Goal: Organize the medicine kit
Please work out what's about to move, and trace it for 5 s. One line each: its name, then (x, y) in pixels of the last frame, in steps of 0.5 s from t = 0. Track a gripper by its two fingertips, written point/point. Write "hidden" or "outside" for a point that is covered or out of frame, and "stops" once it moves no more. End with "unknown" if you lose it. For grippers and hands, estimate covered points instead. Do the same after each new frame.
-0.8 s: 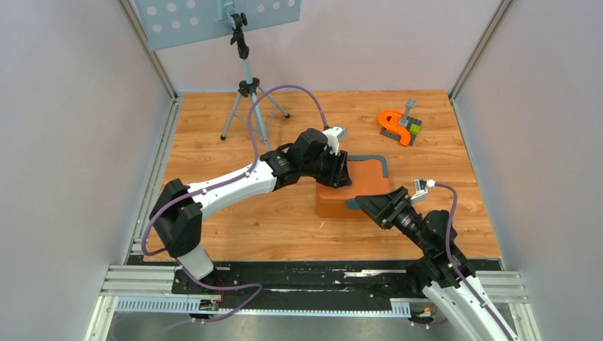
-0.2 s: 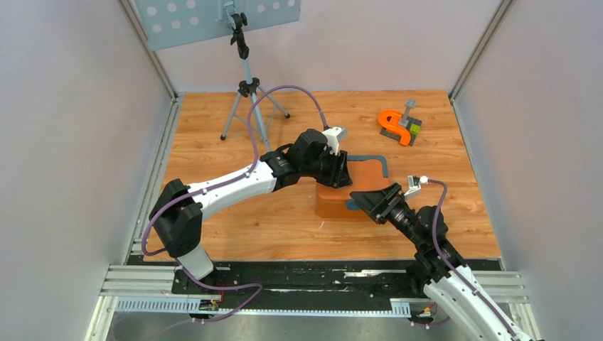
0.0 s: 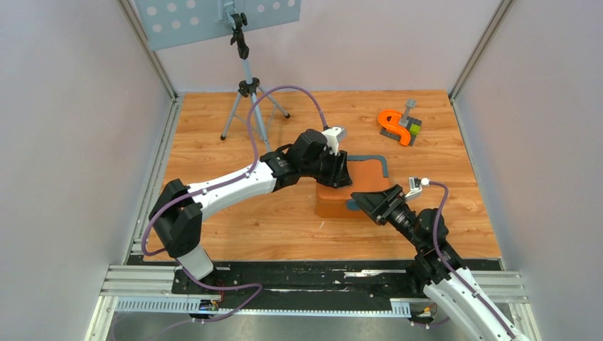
robot's left gripper: (342, 181)/(352, 185) (342, 181)/(352, 185) (342, 181)/(352, 185) (342, 182)/(352, 186) (351, 183)/(361, 186) (357, 183)/(366, 186) (360, 183)/(368, 186) (358, 182)/(367, 185) (319, 177)/(341, 185) (248, 160)/(277, 163) (234, 184)/(261, 187)
robot's right gripper: (351, 194)/(355, 201) (350, 197)/(354, 204) (351, 197)/(356, 204) (355, 212)/(357, 213) (353, 216)/(354, 216) (353, 213)/(354, 213) (352, 210)/(353, 210) (354, 208)/(355, 209) (374, 172)/(396, 182) (415, 145)/(444, 162) (413, 148)/(441, 166)

